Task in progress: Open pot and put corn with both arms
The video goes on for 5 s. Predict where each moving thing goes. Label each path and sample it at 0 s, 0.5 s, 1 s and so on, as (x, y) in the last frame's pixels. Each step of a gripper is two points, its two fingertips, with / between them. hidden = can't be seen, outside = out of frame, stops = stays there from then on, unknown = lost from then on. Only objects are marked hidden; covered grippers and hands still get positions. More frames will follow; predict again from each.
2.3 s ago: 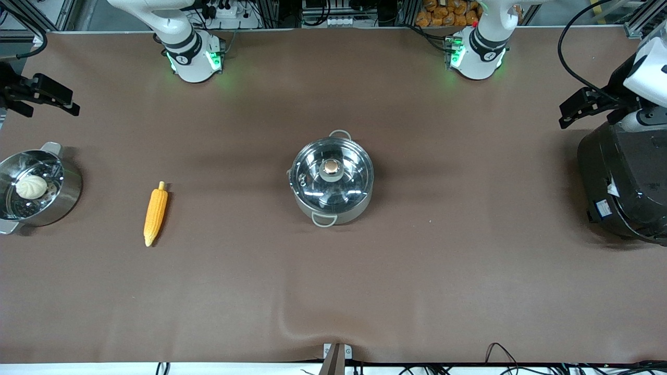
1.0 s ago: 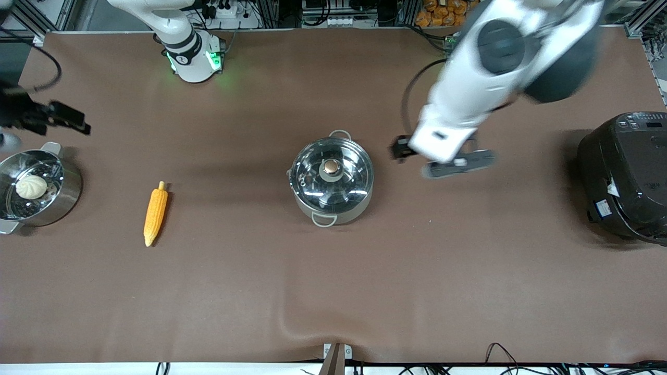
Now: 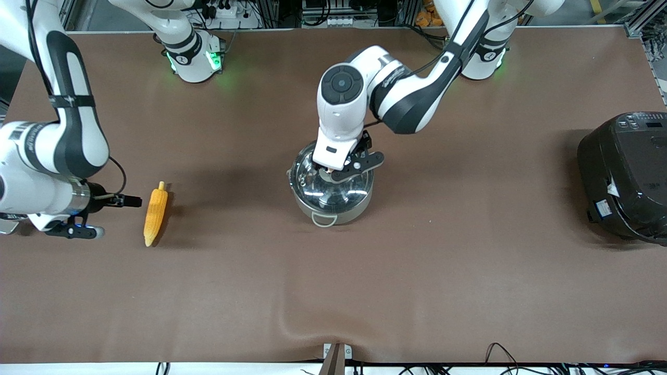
yellow corn cob: (155, 214) (155, 214) (155, 214) (155, 214) (155, 214) (161, 205) (174, 186) (187, 167) (255, 171) (310, 176) (327, 180)
glass pot lid with knob: (331, 174) (331, 174) (332, 174) (341, 170) (351, 166) (381, 168) (436, 178) (491, 188) (494, 191) (488, 193) (486, 194)
robot's left gripper: (326, 167)/(356, 154) (319, 173)/(348, 161) (320, 172)/(344, 162) (323, 171)/(338, 165) (322, 169)/(338, 163) (380, 156)/(398, 149) (474, 170)/(493, 163) (497, 188)/(513, 182) (489, 186)/(503, 182) (484, 191)/(497, 187) (485, 197)/(507, 191)
robot's right gripper: (108, 200)/(138, 202) (125, 211)/(153, 213) (137, 211)/(163, 212) (139, 210)/(165, 211) (141, 210)/(167, 211) (149, 210)/(162, 211) (148, 202)/(160, 201) (187, 166)/(190, 165) (263, 157)/(265, 156) (307, 168)/(309, 168) (325, 175)/(327, 174)

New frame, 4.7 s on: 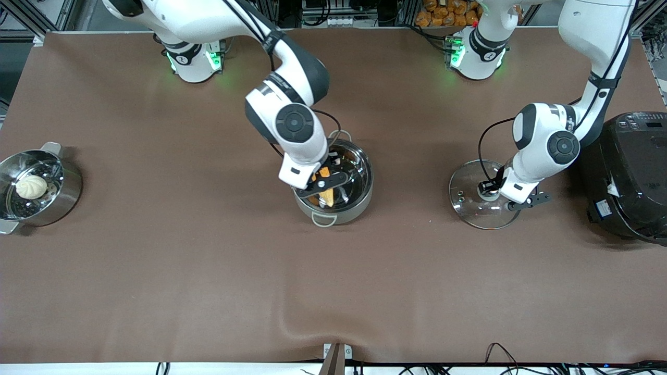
robot's left gripper: (483, 191)/(497, 188) (499, 195)/(527, 187) (568, 173)/(605, 162) (580, 164)/(618, 153) (598, 157)/(638, 145) (587, 157)/(628, 146) (580, 157)/(622, 148) (557, 153)/(600, 148) stops
robot's right gripper: (318, 170)/(319, 169) (326, 175)/(328, 175) (328, 175)/(330, 174) (328, 177)/(331, 177) (318, 182)/(339, 174) (303, 180)/(331, 171) (240, 179)/(275, 171) (142, 182)/(178, 172) (102, 155)/(140, 149) (49, 132)/(90, 131) (26, 125)/(70, 125)

